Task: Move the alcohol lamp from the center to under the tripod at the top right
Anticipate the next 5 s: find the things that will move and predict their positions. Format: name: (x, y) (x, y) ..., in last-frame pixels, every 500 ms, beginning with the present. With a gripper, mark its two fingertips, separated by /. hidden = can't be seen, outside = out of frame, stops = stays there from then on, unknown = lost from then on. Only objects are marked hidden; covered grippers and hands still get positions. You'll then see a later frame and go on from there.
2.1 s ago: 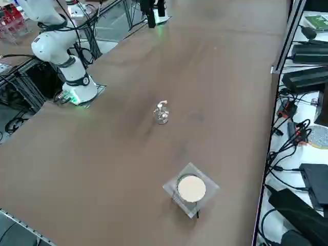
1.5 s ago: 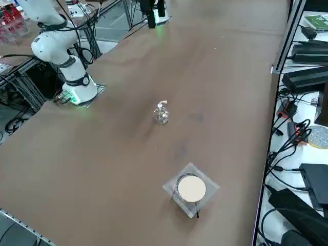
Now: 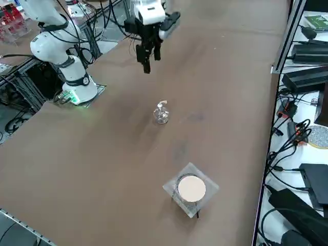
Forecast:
glass alcohol lamp: (161, 114) (161, 114) (161, 114) (161, 114) (161, 114) (161, 114) (161, 114) (161, 114) (161, 114) (161, 116) (161, 123)
gripper: (147, 73)/(157, 60) (148, 86)/(157, 73) (148, 94)/(157, 81) (150, 101)/(158, 89) (154, 109)/(162, 97) (158, 109)/(165, 99) (157, 112)/(164, 102) (158, 113)/(163, 105) (158, 113)/(162, 107) (159, 113)/(161, 109) (157, 121)/(161, 117)

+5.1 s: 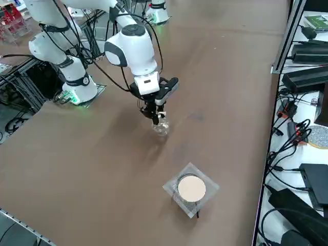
glass alcohol lamp: (161, 125) (165, 141) (168, 153) (171, 161) (174, 169) (174, 170) (175, 171) (175, 172) stops
gripper: (157, 123)/(161, 119) (158, 136)/(162, 132) (163, 154)/(168, 150) (165, 162)/(170, 157) (169, 167)/(174, 162) (170, 170)/(177, 163) (164, 164)/(180, 149) (159, 151)/(170, 141) (164, 155)/(164, 154) (166, 160)/(166, 160) (168, 163)/(168, 162)

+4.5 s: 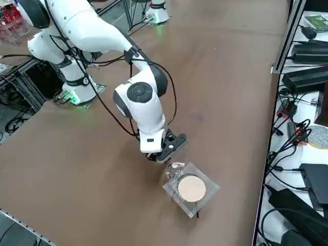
gripper: (166, 160)/(166, 160) (168, 163)/(168, 162) (173, 167)/(173, 167) (179, 173)/(179, 173) (182, 178)/(183, 177) (182, 182)/(183, 181) (184, 186)/(184, 185) (184, 186)/(185, 186) (185, 184)/(189, 181) (176, 165)/(192, 152) (168, 115)/(185, 100)

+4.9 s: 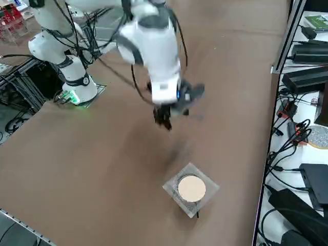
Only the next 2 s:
gripper: (168, 129)/(185, 115) (172, 71)/(187, 56) (170, 30)/(181, 18) (162, 20)/(172, 9) (150, 27)/(160, 17)

